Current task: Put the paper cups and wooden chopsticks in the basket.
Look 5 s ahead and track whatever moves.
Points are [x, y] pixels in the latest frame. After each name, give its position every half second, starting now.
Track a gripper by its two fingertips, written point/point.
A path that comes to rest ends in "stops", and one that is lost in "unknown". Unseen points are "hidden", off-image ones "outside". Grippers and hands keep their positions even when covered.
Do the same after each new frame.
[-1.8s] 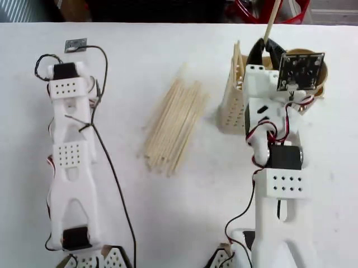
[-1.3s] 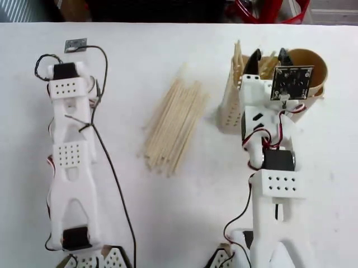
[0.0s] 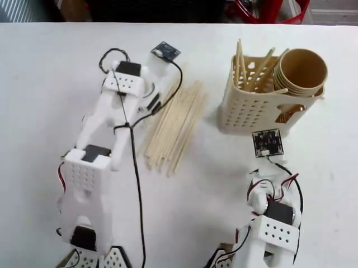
wooden chopstick: [163, 113] [163, 113] [164, 112] hidden hidden hidden hidden [308, 33] [287, 30] [266, 27] [240, 75]
wooden chopstick: [165, 96] [165, 96] hidden hidden hidden hidden hidden [126, 83] stops
left gripper: [145, 99]/[157, 105] [155, 102]/[167, 108] [163, 106]/[168, 109] [173, 90]/[178, 92] [183, 73]/[188, 76] [206, 60]/[211, 63] [250, 52]/[254, 56] [293, 45]/[298, 49] [277, 35]/[284, 39] [262, 26]/[271, 28] [236, 7]/[255, 11]

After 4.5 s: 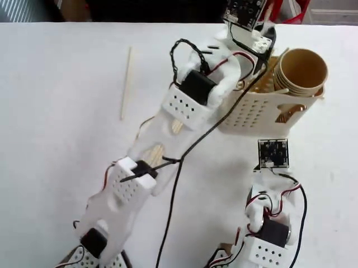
wooden chopstick: [266, 27] [240, 75] stops
wooden chopstick: [126, 83] [126, 83] [126, 83] [126, 83] [126, 83] [126, 87] [124, 95] [123, 109] [126, 116] [130, 113] [146, 93]
left gripper: [262, 26]/[271, 28] [236, 7]/[255, 11] [106, 41]/[127, 46] [114, 72]/[130, 76] [119, 83]/[132, 86] [121, 88]/[130, 91] [119, 97]/[126, 99] [116, 110]/[126, 115] [120, 118]/[131, 123] [127, 114]/[133, 118] [142, 95]/[147, 98]

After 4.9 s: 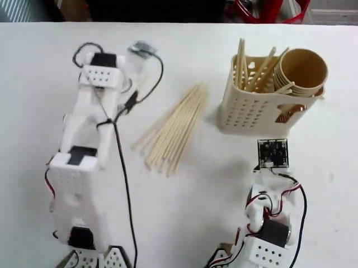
wooden chopstick: [127, 102] [224, 56] [262, 41] [285, 34] [261, 73] [258, 78] stops
wooden chopstick: [162, 121] hidden hidden hidden [162, 121] [162, 121] [162, 120] [163, 119] [164, 118] [167, 84] [227, 43]
wooden chopstick: [168, 121] hidden hidden hidden [168, 121] [168, 121] [169, 121] [171, 120] [173, 120] [176, 118] hidden
left gripper: [125, 103]/[130, 106] [212, 66]/[217, 70] [251, 49]/[257, 53] [279, 37]/[284, 41] [245, 12]/[262, 21] [138, 43]/[158, 49] [127, 69]/[143, 73] [143, 90]/[154, 94] [159, 111]/[166, 114] [163, 85]/[169, 88] [222, 50]/[227, 53]

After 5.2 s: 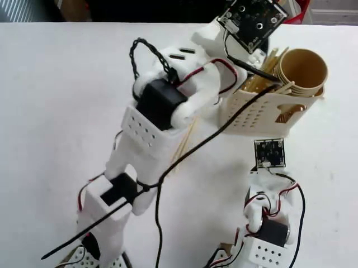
wooden chopstick: [267, 27] [310, 37] [283, 52] [255, 68] [239, 77] stops
wooden chopstick: hidden hidden hidden hidden [177, 118] [177, 118] [177, 118] [175, 113] [175, 99] [180, 71] [209, 73]
wooden chopstick: hidden hidden hidden hidden [167, 127] [167, 127] [167, 127] [162, 124] [158, 121] [158, 121] hidden
wooden chopstick: hidden hidden hidden hidden [167, 131] [167, 131] [167, 131] [162, 128] [159, 126] [159, 126] hidden
left gripper: [261, 36]/[266, 40] [291, 51]/[295, 55] [249, 41]/[259, 47] [207, 31]/[222, 40] [158, 63]/[176, 72] [157, 106]/[172, 115] [165, 117]/[178, 125] [169, 112]/[177, 117] [172, 98]/[178, 101] [177, 72]/[182, 75] [201, 79]/[206, 83]

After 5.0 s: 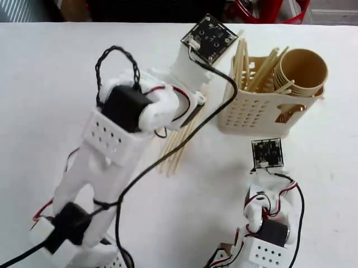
wooden chopstick: [209, 73] [309, 55] [285, 45] [260, 51] [244, 72] [242, 76] stops
wooden chopstick: hidden [158, 121] [158, 121] [158, 121] [158, 121] [158, 121] [158, 121] [158, 121] [158, 121] [161, 118] [159, 111]
wooden chopstick: hidden hidden hidden hidden hidden [159, 126] [159, 126] [159, 126] [159, 126] [162, 122] [160, 114]
left gripper: [201, 79]/[206, 83] [291, 64]/[295, 69] [276, 49]/[280, 53] [263, 35]/[272, 40] [226, 18]/[245, 25] [167, 40]/[186, 47] [150, 100]/[165, 107] [156, 106]/[170, 113] [162, 108]/[175, 115] [164, 107]/[171, 112] [161, 102]/[167, 105]

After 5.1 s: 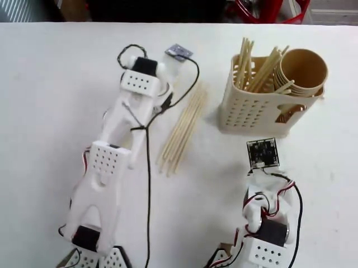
wooden chopstick: [159, 109] [168, 84] [193, 83] [264, 49] [307, 30] [286, 48] [258, 69] [253, 76] stops
wooden chopstick: [160, 113] [169, 88] [195, 86] [264, 53] [309, 33] [288, 52] [262, 72] [260, 78] stops
left gripper: [161, 100]/[166, 103] [168, 77]/[173, 80] [189, 84]/[194, 87] [248, 59]/[254, 64] [291, 38]/[297, 44] [273, 48]/[282, 56] [240, 33]/[256, 43] [197, 29]/[215, 37] [148, 71]/[163, 75] [128, 89]/[142, 92] [128, 91]/[141, 94]
right gripper: [255, 165]/[270, 167] [255, 165]/[270, 167] [255, 165]/[270, 167] [255, 165]/[270, 167] [255, 165]/[270, 167] [255, 165]/[270, 167] [255, 165]/[270, 167] [269, 149]/[284, 151] [305, 108]/[320, 113] [321, 79]/[336, 84] [323, 63]/[337, 68]

